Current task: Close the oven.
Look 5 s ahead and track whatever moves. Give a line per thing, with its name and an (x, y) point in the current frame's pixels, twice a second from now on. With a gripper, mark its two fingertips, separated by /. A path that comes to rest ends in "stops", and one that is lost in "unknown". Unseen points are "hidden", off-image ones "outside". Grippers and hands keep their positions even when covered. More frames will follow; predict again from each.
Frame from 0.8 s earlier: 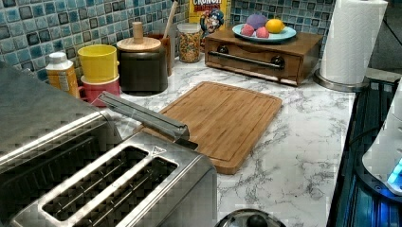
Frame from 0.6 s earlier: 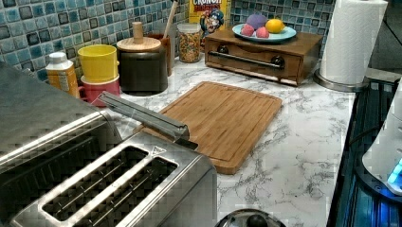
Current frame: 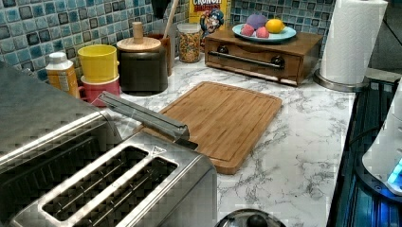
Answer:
glass oven door with gray handle: (134, 126) (134, 126) (134, 126) (134, 126) (134, 126) (134, 126) (134, 126) (134, 126) (133, 125) (133, 124) (126, 117)
black robot gripper: (157, 17)/(160, 18) (160, 54)/(163, 55) (157, 69)/(161, 71) (156, 93)/(160, 95) (156, 112)/(160, 114) (153, 115)/(157, 116) (148, 111)/(151, 113) (148, 115)/(151, 117) (148, 114)/(151, 116) (146, 110)/(150, 112) (137, 93)/(141, 95)

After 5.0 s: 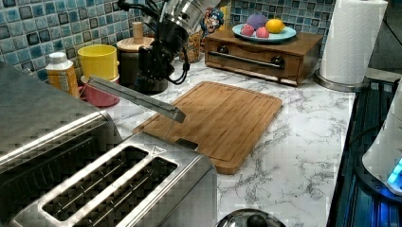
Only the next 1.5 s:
glass oven door with gray handle: (126, 117) (107, 109) (87, 106) (79, 106)
black robot gripper: (137, 93)/(141, 95) (107, 85)/(111, 87) (75, 79)/(79, 81) (64, 70)/(68, 72)

